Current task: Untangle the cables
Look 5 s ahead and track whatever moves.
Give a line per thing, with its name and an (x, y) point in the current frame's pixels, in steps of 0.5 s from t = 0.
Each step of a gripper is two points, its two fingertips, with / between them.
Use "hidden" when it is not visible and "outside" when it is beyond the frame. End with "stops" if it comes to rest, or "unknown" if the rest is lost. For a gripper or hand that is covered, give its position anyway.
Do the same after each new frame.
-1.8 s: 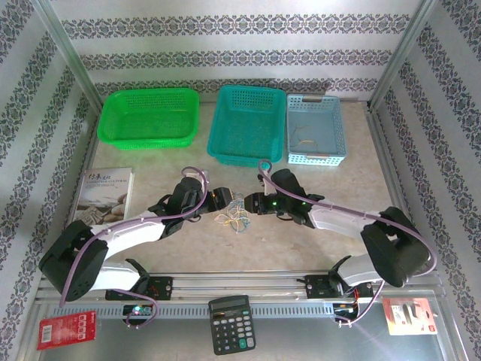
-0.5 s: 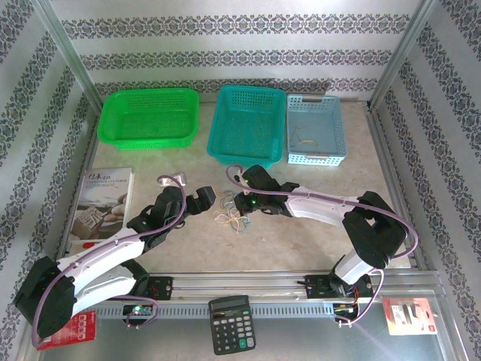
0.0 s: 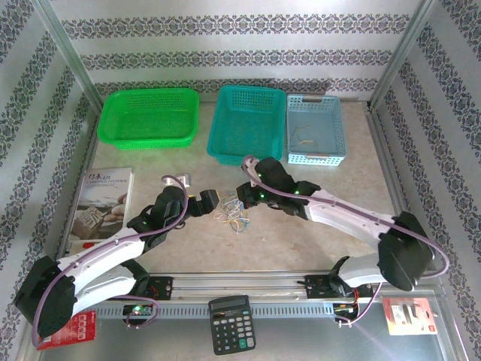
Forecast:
short white cable: (235, 206) (240, 202) (240, 198) (240, 196) (240, 195) (240, 193) (240, 192) (240, 192) (240, 191) (241, 186) (243, 177)
robot's left gripper: (195, 197)/(215, 194) (214, 196)/(233, 201) (223, 195)/(242, 203) (226, 195)/(243, 202) (220, 190)/(238, 199) (223, 171)/(239, 183) (238, 173)/(247, 182) (242, 170)/(248, 176) (245, 168)/(246, 168) (241, 161)/(241, 161) (240, 142)/(240, 142)
robot's right gripper: (238, 192)/(239, 192) (240, 177)/(240, 177) (236, 170)/(236, 170) (239, 140)/(239, 140) (244, 142)/(245, 142) (242, 155)/(242, 155) (241, 159)/(241, 159) (239, 162)/(239, 161) (239, 161)/(240, 161) (257, 171)/(269, 167) (248, 187)/(262, 179)

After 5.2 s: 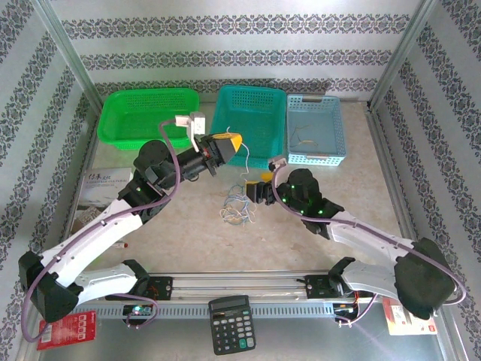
short white cable: (243, 173) (247, 163) (252, 143) (257, 117) (215, 105) (178, 96) (168, 93) (171, 112) (173, 125) hidden hidden
long white cable: (237, 211) (239, 210) (242, 207) (245, 206) stops
blue cable: (238, 204) (241, 202) (245, 199) (250, 200) (252, 199) stops
yellow cable: (238, 213) (240, 211) (244, 208) (248, 207) (251, 205) stops
green plastic basket: (149, 118) (149, 118) (149, 118) (149, 118) (149, 118) (149, 118) (149, 118) (149, 118) (149, 118) (151, 121) (155, 126)
robot's left gripper: (240, 137)/(240, 137) (241, 129)/(241, 129) (236, 99)/(236, 100) (229, 62)/(229, 62) (215, 64)/(215, 64) (175, 50)/(175, 50) (167, 54)/(167, 54) (169, 92)/(169, 92) (179, 118)/(179, 118) (183, 137)/(184, 137) (196, 142)/(199, 142)
robot's right gripper: (246, 183)/(261, 176) (242, 179)/(255, 175) (252, 184)/(261, 183) (255, 189)/(265, 189) (254, 184)/(268, 183) (267, 182)/(282, 181) (276, 186)/(291, 185) (281, 189)/(295, 188) (284, 191)/(299, 190) stops

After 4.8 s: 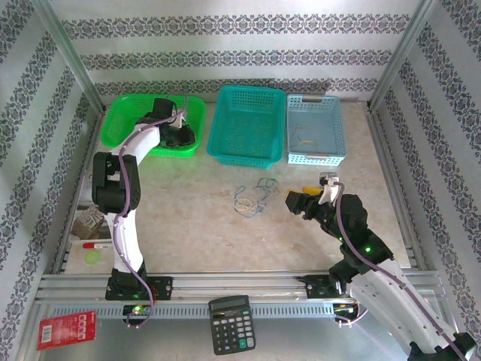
blue cable: (254, 198) (254, 198) (254, 198) (254, 198) (252, 201) (250, 203) (248, 205) stops
robot's left gripper: (191, 141)/(193, 141) (181, 135)/(202, 130) (172, 127)/(194, 120) (194, 177)/(212, 170) (194, 175)/(211, 165) (195, 174)/(211, 164) (198, 178)/(214, 168) (228, 181)/(239, 174) (243, 182)/(251, 177) (248, 179)/(254, 176) (253, 177)/(253, 177)
robot's right gripper: (287, 190)/(302, 189) (285, 191)/(300, 190) (278, 197)/(293, 196) (270, 212)/(284, 210) (267, 214)/(279, 212) (266, 203)/(266, 203) (260, 192)/(261, 192) (256, 191)/(256, 191) stops

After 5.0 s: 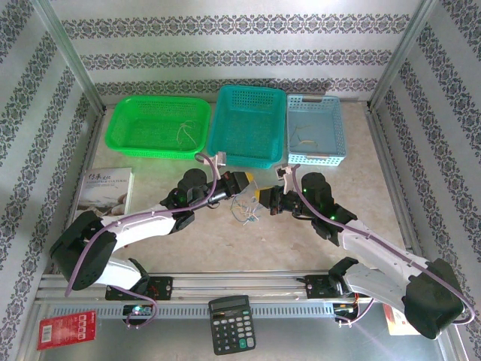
long white cable: (248, 203) (251, 201) (255, 197) (261, 187) (259, 176) (252, 166) (245, 155) (248, 144) (249, 126) (234, 124) (220, 123)
yellow cable: (246, 206) (247, 206) (249, 207) (254, 207) stops
robot's left gripper: (252, 177)/(253, 177) (261, 165)/(262, 165) (270, 153)/(270, 153) (265, 136)/(265, 136) (255, 111)/(255, 111) (221, 71)/(221, 71) (214, 47)/(214, 47) (226, 35)/(226, 35) outside outside outside
robot's right gripper: (255, 193)/(255, 193) (253, 191)/(260, 188) (257, 182)/(265, 180) (259, 186)/(268, 184) (262, 197)/(272, 196) (263, 199)/(274, 198) (263, 199)/(276, 199) (266, 194)/(280, 192) (262, 190)/(277, 190) (264, 195)/(279, 196) (267, 191)/(283, 194)

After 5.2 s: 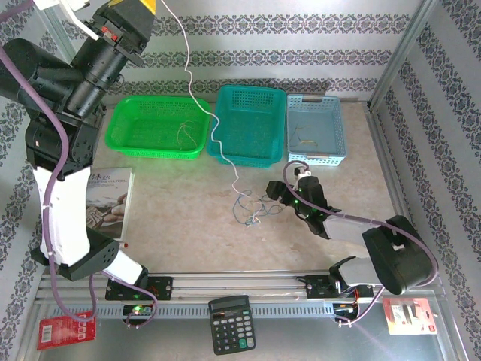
long white cable: (215, 123) (215, 123) (215, 123) (207, 105) (199, 99) (133, 114) (140, 107) (163, 104) (137, 105) (143, 111) (150, 129)
blue cable: (254, 208) (254, 208) (253, 208) (259, 205) (267, 201) (270, 200) (264, 207) stops
yellow cable: (256, 208) (256, 208) (256, 208) (263, 204) (273, 202) (275, 201) (267, 206) stops
robot's left gripper: outside outside outside outside (127, 5)/(127, 5) (99, 13)/(99, 13) (111, 10)/(111, 10) outside outside outside (154, 84)/(154, 84)
robot's right gripper: (269, 184)/(285, 189) (262, 190)/(276, 191) (258, 206)/(272, 205) (275, 201)/(275, 201) (284, 202)/(285, 202) (287, 200)/(288, 200) (272, 208)/(275, 209) (268, 195)/(283, 200) (276, 196)/(291, 202) (278, 197)/(294, 202) (281, 199)/(296, 204)

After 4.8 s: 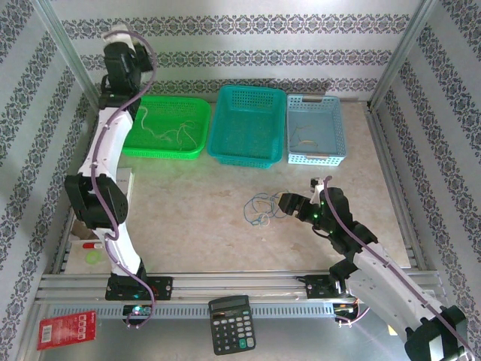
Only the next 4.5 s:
long white cable: (148, 125) (153, 135) (156, 138) stops
robot's left gripper: (133, 45)/(133, 45) (166, 107)/(166, 107) (153, 100)/(177, 94) (160, 113)/(182, 103) (192, 159)/(211, 151) (198, 170)/(217, 162) (197, 174)/(215, 165) (200, 176)/(217, 167) stops
robot's right gripper: (280, 198)/(295, 203) (281, 197)/(296, 202) (281, 197)/(296, 202) (280, 201)/(295, 205) (277, 201)/(291, 205) (248, 198)/(261, 199) (253, 194)/(264, 194) (289, 199)/(296, 202) (282, 203)/(288, 205) (298, 195)/(304, 198)

